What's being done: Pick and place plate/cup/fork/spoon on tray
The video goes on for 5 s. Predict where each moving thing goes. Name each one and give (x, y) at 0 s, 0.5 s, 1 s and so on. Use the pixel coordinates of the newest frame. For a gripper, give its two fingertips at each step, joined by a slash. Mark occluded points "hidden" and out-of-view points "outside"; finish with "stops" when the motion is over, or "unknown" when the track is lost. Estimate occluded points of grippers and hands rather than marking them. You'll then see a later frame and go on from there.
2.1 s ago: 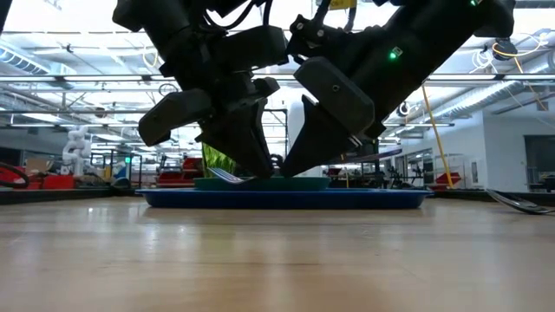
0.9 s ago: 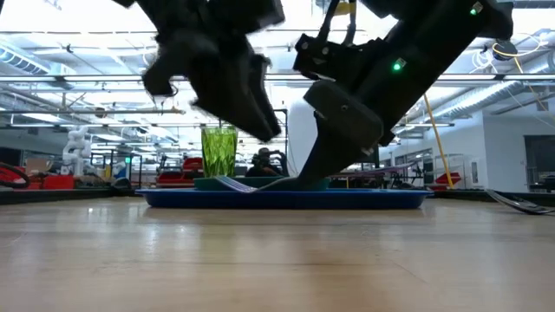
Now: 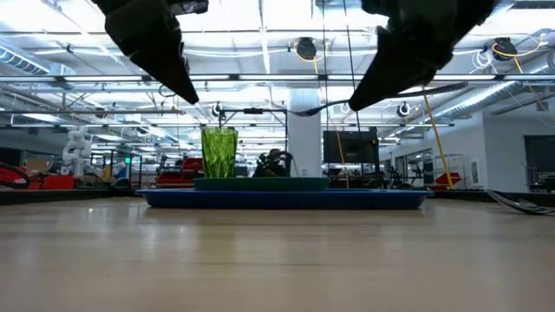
metal fork: (368, 99) (364, 94) (359, 94) (352, 105) (346, 117) (344, 139) (347, 158) (349, 170) (351, 181) (350, 189) (349, 191)
robot's left gripper: (195, 103)/(194, 104) (188, 98)/(187, 99) (190, 93)/(190, 93) (194, 90)/(194, 89) (189, 88)/(188, 87) (188, 88)/(186, 86) (188, 87)/(187, 86) (188, 87)/(187, 85) (189, 86)/(189, 84) (194, 82)/(194, 78) (193, 82)/(193, 78)
robot's right gripper: (352, 105)/(352, 105) (356, 88)/(356, 88) (345, 97)/(346, 97) (345, 105)/(346, 105) (333, 120)/(333, 120) (335, 142)/(335, 142) (343, 154)/(344, 154) (344, 174)/(344, 174) (346, 188)/(347, 188) (345, 191)/(350, 192) (338, 171)/(347, 173)

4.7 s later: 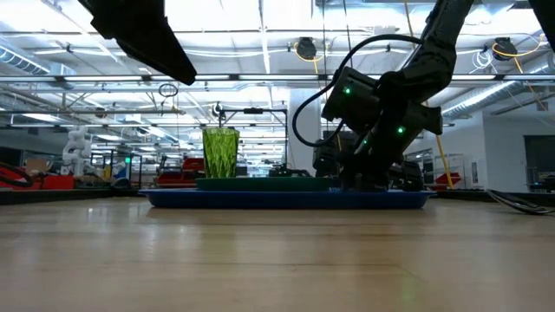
metal spoon: (536, 206) (536, 206) (536, 206) (536, 206) (536, 206) (536, 206) (534, 207) (526, 209) (521, 210) stops
robot's left gripper: (194, 82)/(194, 78) (192, 83)/(192, 79) (190, 82)/(189, 78) (180, 81)/(177, 76) (179, 81)/(178, 76) (179, 81)/(177, 76) (181, 82)/(179, 77) (185, 80)/(184, 73) (185, 80)/(184, 73) (191, 83)/(191, 78) (191, 83)/(192, 77)
robot's right gripper: (344, 190)/(352, 192) (331, 149)/(340, 151) (353, 130)/(360, 135) (462, 157)/(470, 161) outside outside outside outside (546, 209)/(550, 209) (541, 205)/(543, 207) (547, 205)/(543, 206)

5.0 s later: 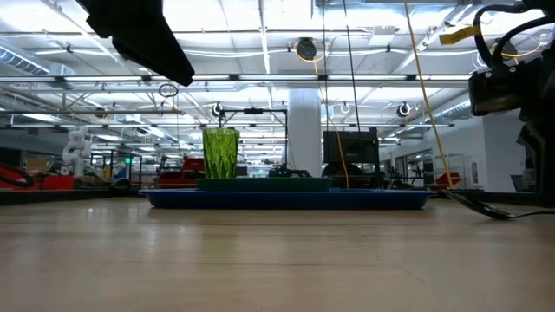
metal spoon: (519, 211) (519, 211) (519, 211) (520, 211) (483, 157) (407, 114) (366, 114) (360, 123) (372, 153) (366, 173) (367, 175)
robot's right gripper: (547, 205)/(543, 206) (550, 202)/(545, 204) outside/(550, 222) outside/(553, 223) (498, 180)/(498, 180) (384, 103)/(384, 103) (346, 110)/(346, 110) (348, 116)/(348, 116) (364, 145)/(364, 145) (365, 175)/(365, 175) (367, 180)/(367, 180)

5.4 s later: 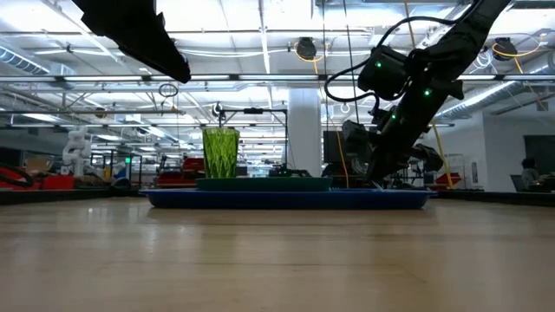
metal spoon: (368, 177) (366, 182) (366, 188) (366, 190) (366, 191) (366, 191) (366, 191) (369, 191) stops
robot's right gripper: (368, 180)/(368, 180) (366, 186)/(366, 186) (365, 192)/(365, 192) (358, 191)/(366, 194) (361, 183)/(369, 186) (379, 193)/(380, 193) (386, 202)/(386, 203) (386, 202)/(386, 202) (381, 193)/(381, 193) (349, 102)/(349, 102) (361, 57)/(361, 58)

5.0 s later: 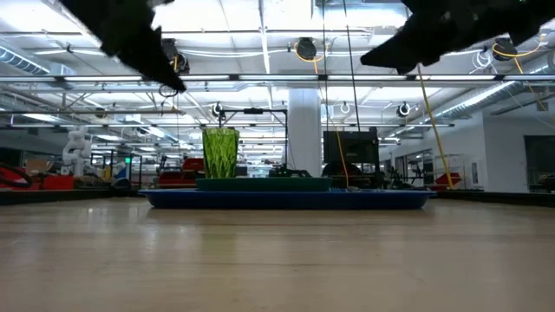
robot's left gripper: (183, 86)/(185, 87) (179, 95)/(179, 95) (165, 97)/(165, 97) (153, 86)/(153, 86) (151, 86)/(151, 86) (151, 87)/(150, 86) (138, 91)/(137, 90) (128, 73)/(126, 72) (127, 86)/(125, 85) (130, 89)/(128, 89) (123, 71)/(122, 71)
robot's right gripper: (361, 57)/(361, 58) (399, 81)/(399, 81) (418, 80)/(418, 80) (429, 60)/(429, 60) (446, 61)/(446, 61) (450, 77)/(450, 77) (448, 60)/(448, 60) stops

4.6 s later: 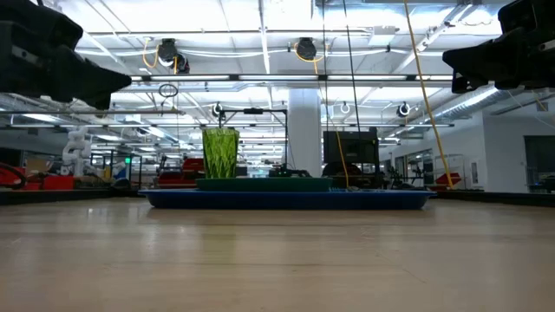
robot's left gripper: (129, 83)/(127, 82) (123, 68)/(121, 67) (123, 75)/(121, 74) (124, 81)/(123, 80) stops

